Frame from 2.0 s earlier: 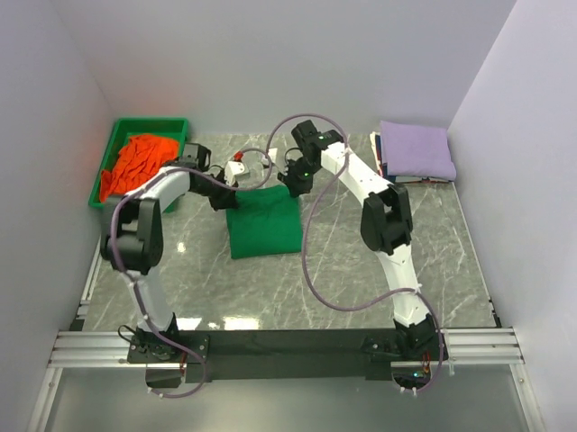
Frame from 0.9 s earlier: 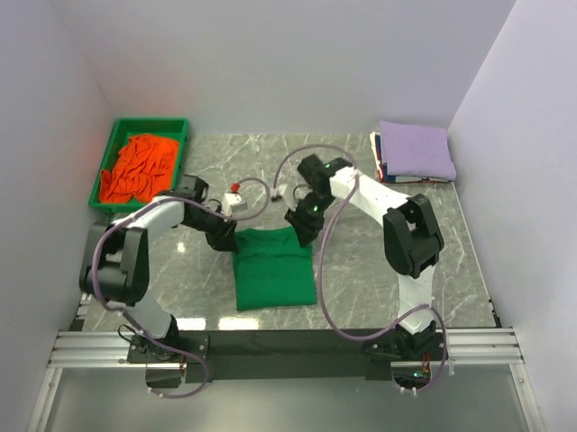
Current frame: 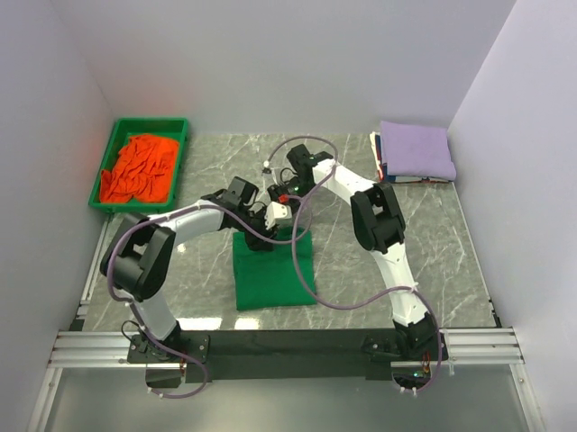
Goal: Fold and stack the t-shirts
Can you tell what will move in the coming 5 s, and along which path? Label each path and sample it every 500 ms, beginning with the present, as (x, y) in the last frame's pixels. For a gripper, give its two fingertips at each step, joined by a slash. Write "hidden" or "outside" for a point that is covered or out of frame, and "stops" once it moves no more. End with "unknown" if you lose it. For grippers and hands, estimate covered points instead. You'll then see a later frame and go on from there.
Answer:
green folded t-shirt: (274, 269) (274, 269) (274, 269) (273, 266) (272, 258) (272, 254) (272, 248) (272, 247) (272, 247) (272, 246) (273, 239)
robot's left gripper: (272, 239)/(273, 249) (276, 242)/(277, 252) (277, 250)/(277, 251) (275, 240)/(275, 240) (272, 226)/(272, 226) (273, 227)/(273, 227) (277, 216)/(277, 216) (277, 215)/(278, 222) (265, 194)/(269, 199) (263, 226)/(264, 226) (264, 200)/(265, 199)
robot's right gripper: (272, 227)/(274, 225) (273, 233)/(275, 232) (273, 235)/(275, 234) (274, 237)/(275, 236) (274, 236)/(276, 235) (278, 224)/(280, 224) (276, 226)/(277, 226) (306, 193)/(312, 192) (298, 201)/(301, 201) (293, 222)/(295, 224) (298, 185)/(302, 186)

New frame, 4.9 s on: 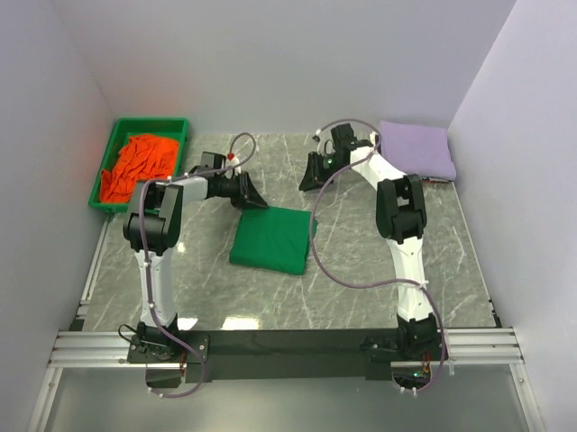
green folded t-shirt: (273, 239) (273, 239) (274, 234) (275, 229) (276, 224) stops
robot's left gripper: (266, 206)/(267, 205) (261, 213)/(263, 212) (268, 227)/(269, 226) (266, 211)/(268, 210) (265, 243)/(266, 242) (265, 236)/(266, 235) (258, 248)/(260, 246) (222, 178)/(238, 194) (266, 205)/(272, 235) (291, 247)/(292, 265) (295, 243)/(297, 258)
robot's right gripper: (299, 190)/(302, 191) (284, 218)/(288, 219) (296, 218)/(300, 221) (294, 214)/(298, 216) (291, 238)/(293, 241) (282, 238)/(285, 239) (300, 251)/(302, 253) (315, 228)/(322, 225) (329, 211)/(349, 203) (322, 233)/(341, 237) (318, 230)/(333, 240)

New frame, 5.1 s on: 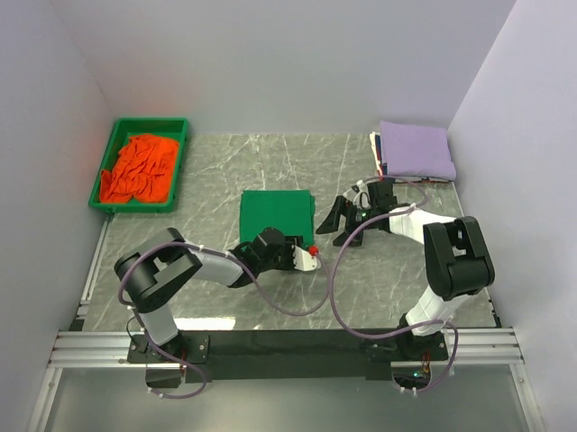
green folded t-shirt: (277, 221) (277, 221) (280, 221) (282, 221) (282, 221) (289, 213) (321, 185) (365, 156) (380, 146) (386, 138) (389, 130)
robot's left gripper: (297, 241)/(299, 255) (298, 244)/(298, 244) (305, 236)/(305, 236) (308, 235)/(308, 235) (309, 233)/(309, 233) (298, 221)/(305, 232) (264, 200)/(279, 214) (260, 201)/(276, 214) (260, 200)/(276, 213) stops
robot's right gripper: (317, 231)/(332, 242) (316, 231)/(328, 246) (314, 216)/(320, 235) (307, 208)/(312, 223) (303, 204)/(306, 213) (306, 200)/(306, 200) (334, 161)/(334, 161) (376, 137)/(376, 137) (393, 121)/(393, 121) (394, 114)/(394, 114) (396, 105)/(396, 105)

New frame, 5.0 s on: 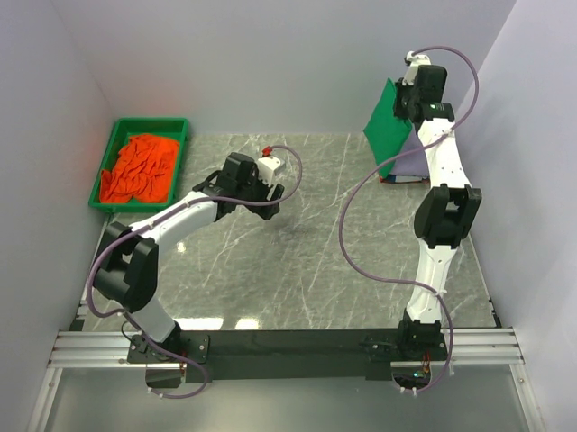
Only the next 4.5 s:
green folded t-shirt: (389, 131) (389, 128) (402, 132) (408, 141) (409, 145) stops
robot's left gripper: (262, 197)/(279, 210) (264, 197)/(280, 210) (266, 198)/(282, 211) (266, 197)/(283, 210) (266, 195)/(282, 208) (261, 188)/(278, 200) (253, 188)/(271, 198) (247, 186)/(265, 195) (217, 190)/(240, 195) (199, 205)/(224, 212)
robot's right gripper: (396, 106)/(396, 106) (398, 103)/(398, 103) (421, 105)/(421, 105) (425, 122)/(425, 122) (433, 132)/(433, 132) (436, 139)/(448, 138) (447, 137)/(453, 136) (436, 164)/(437, 164) (437, 175)/(458, 176) (404, 202)/(428, 201)

